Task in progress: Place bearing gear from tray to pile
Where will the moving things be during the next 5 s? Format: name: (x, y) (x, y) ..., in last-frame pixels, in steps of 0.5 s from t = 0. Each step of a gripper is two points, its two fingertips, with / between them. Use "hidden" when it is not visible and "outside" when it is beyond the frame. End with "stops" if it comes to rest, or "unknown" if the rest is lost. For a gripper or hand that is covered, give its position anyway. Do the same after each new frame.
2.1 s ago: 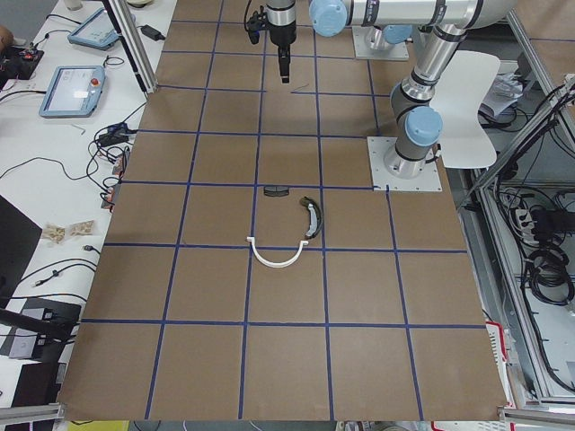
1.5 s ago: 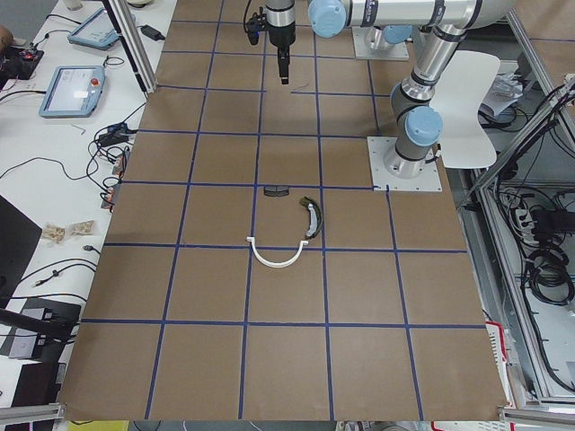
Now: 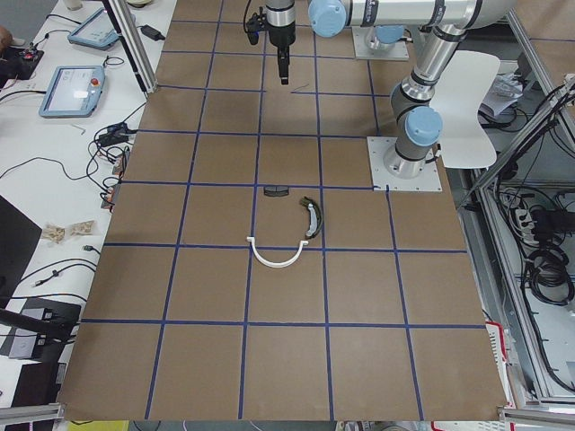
robot's right gripper: outside outside outside outside outside outside outside outside outside (263, 19)/(263, 17) (270, 67)/(270, 65)

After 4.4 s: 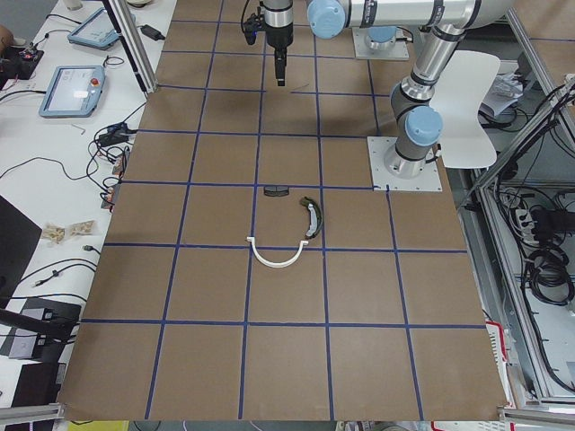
robot's left gripper: (282, 87)/(283, 69) (282, 86)/(283, 69) (283, 88)/(284, 70) (280, 91)/(281, 73) (275, 99)/(276, 82) (270, 96)/(271, 79) (269, 100)/(270, 85) (271, 105)/(273, 90) (272, 105)/(274, 95) (274, 106)/(275, 97) (277, 106)/(277, 102)
robot's right gripper: (264, 8)/(264, 6) (268, 56)/(269, 54) (275, 87)/(276, 85) (268, 81)/(270, 71) (263, 26)/(263, 17) outside outside outside outside outside outside

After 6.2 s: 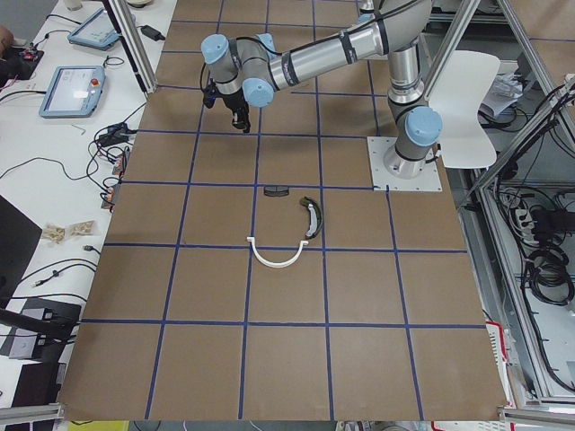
small black bearing gear: (246, 130) (247, 166) (258, 193) (267, 205) (274, 205) stops
small black bearing gear: hidden (263, 19) (272, 58) (276, 86) (277, 99) (277, 104) stops
robot's left gripper: (248, 132)/(249, 128) (249, 169)/(250, 164) (260, 202)/(262, 196) (268, 207)/(270, 202) (275, 207)/(277, 201) (276, 207)/(278, 200) (267, 205)/(274, 186) (256, 168)/(262, 149) (259, 129)/(265, 113) (266, 106)/(272, 91) (271, 106)/(277, 91)
robot's right gripper: outside (264, 19)/(265, 16) (270, 64)/(272, 61) (281, 92)/(283, 88) (264, 82)/(271, 72) (252, 40)/(255, 27) (246, 1)/outside outside outside stops

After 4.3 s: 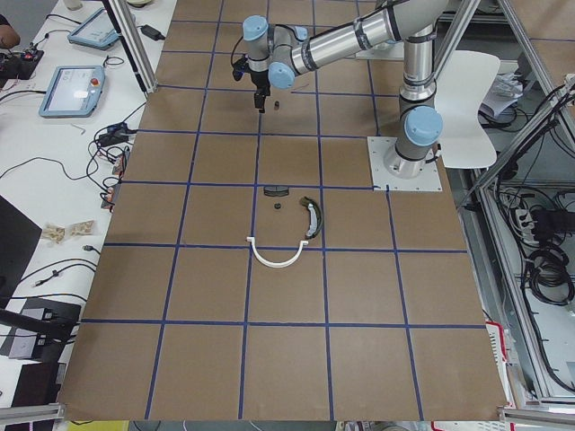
small black bearing gear: (277, 104) (277, 104) (276, 104) (274, 104) (272, 103) (266, 135) (259, 170) (258, 196) (266, 208) (271, 215) (272, 211)
robot's left gripper: (263, 114)/(268, 98) (270, 104)/(276, 90) (272, 108)/(278, 94) (277, 109)/(280, 102) (274, 106)/(275, 104) (255, 118)/(256, 116) (254, 165)/(255, 162) (270, 199)/(271, 195) (275, 208)/(276, 205) (277, 210)/(277, 206) (274, 214)/(276, 196)

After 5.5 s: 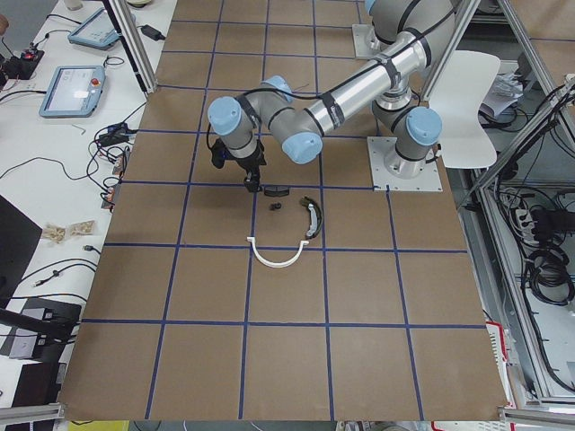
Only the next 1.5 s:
robot's left gripper: (261, 191)/(264, 167) (255, 125)/(260, 104) (270, 83)/(274, 65) (277, 80)/(281, 62)

